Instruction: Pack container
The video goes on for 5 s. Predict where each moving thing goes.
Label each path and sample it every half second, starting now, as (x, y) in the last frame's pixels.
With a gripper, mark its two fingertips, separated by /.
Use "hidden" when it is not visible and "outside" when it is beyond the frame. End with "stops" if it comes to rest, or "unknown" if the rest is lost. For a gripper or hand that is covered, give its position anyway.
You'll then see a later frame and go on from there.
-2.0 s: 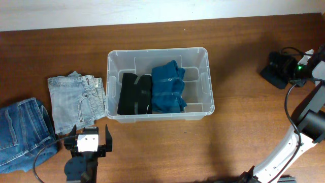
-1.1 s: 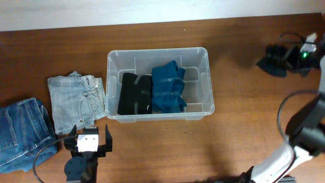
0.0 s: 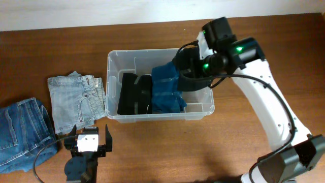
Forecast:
small black rolled garment: (191, 70) (192, 85) (193, 90) (194, 92) stops
robot's right gripper: (194, 74)/(194, 74) (193, 89)/(193, 89) (191, 93)/(202, 88) (188, 83)/(203, 77) (193, 77)/(194, 77) (190, 89)/(190, 89) (189, 87)/(190, 87) (206, 56)/(212, 55) (235, 59)/(263, 63) stops

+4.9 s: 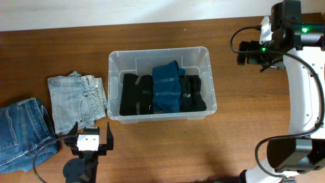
robot's left gripper: (78, 122)/(107, 123) (67, 113)/(100, 115) (81, 97)/(109, 102) (66, 105)/(92, 95) (52, 106)/(76, 93) (49, 100)/(73, 89) (49, 103)/(73, 94) (52, 104)/(76, 97) (54, 103)/(77, 95) (56, 104)/(78, 96) (66, 102)/(78, 98)

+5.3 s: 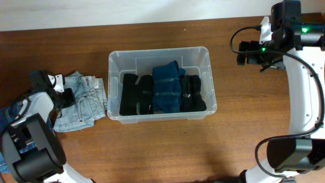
folded light blue jeans: (79, 102) (79, 101) (79, 100) (73, 89) (72, 71) (130, 54) (184, 53) (185, 61) (186, 69) (186, 74) (183, 74)
robot's left gripper: (71, 101)/(74, 100) (73, 103)/(76, 102) (68, 94)/(72, 93) (53, 82)/(57, 80) (55, 64)/(60, 61) (115, 47)/(121, 46) (170, 46)/(175, 45) (179, 58)/(184, 56) (178, 64)/(183, 62) (173, 66)/(178, 65) (170, 67)/(174, 66)

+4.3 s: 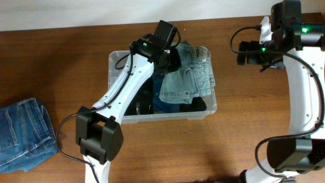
folded light blue jeans: (187, 74) (184, 74) (181, 74) (164, 80) (156, 86) (148, 89) (144, 89) (141, 89) stops
robot's left gripper: (174, 66)/(178, 65) (170, 67)/(175, 66) (170, 67)/(175, 66) (151, 73)/(155, 71) (143, 79)/(148, 78) (135, 84)/(140, 83) (118, 81)/(135, 80) (108, 77)/(123, 77) (121, 84)/(121, 84) (125, 102)/(125, 102) (128, 91)/(128, 91)

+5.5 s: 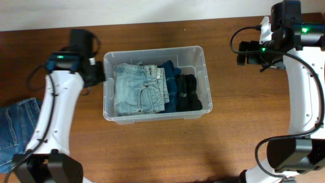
robot's left gripper: (92, 79)/(92, 79) (40, 99)/(40, 99) (21, 140)/(22, 139) (25, 159)/(25, 157) (29, 170)/(31, 151) (26, 171)/(28, 145) (20, 165)/(22, 139) (8, 145)/(10, 141) outside outside outside

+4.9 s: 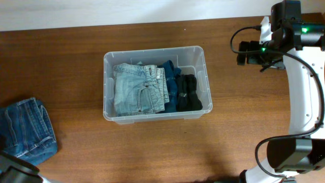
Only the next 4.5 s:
folded dark blue jeans: (25, 134) (37, 128) (45, 127) (45, 127) (45, 127) (47, 124) (53, 118) (55, 115) stops
robot's left gripper: outside (13, 140)/(13, 140) (20, 137)/(20, 137) (20, 137)/(20, 137) (9, 150)/(9, 150) (23, 156)/(23, 156) (35, 152)/(35, 152) (34, 140)/(34, 140) (27, 115)/(35, 104) (19, 111)/(38, 97)

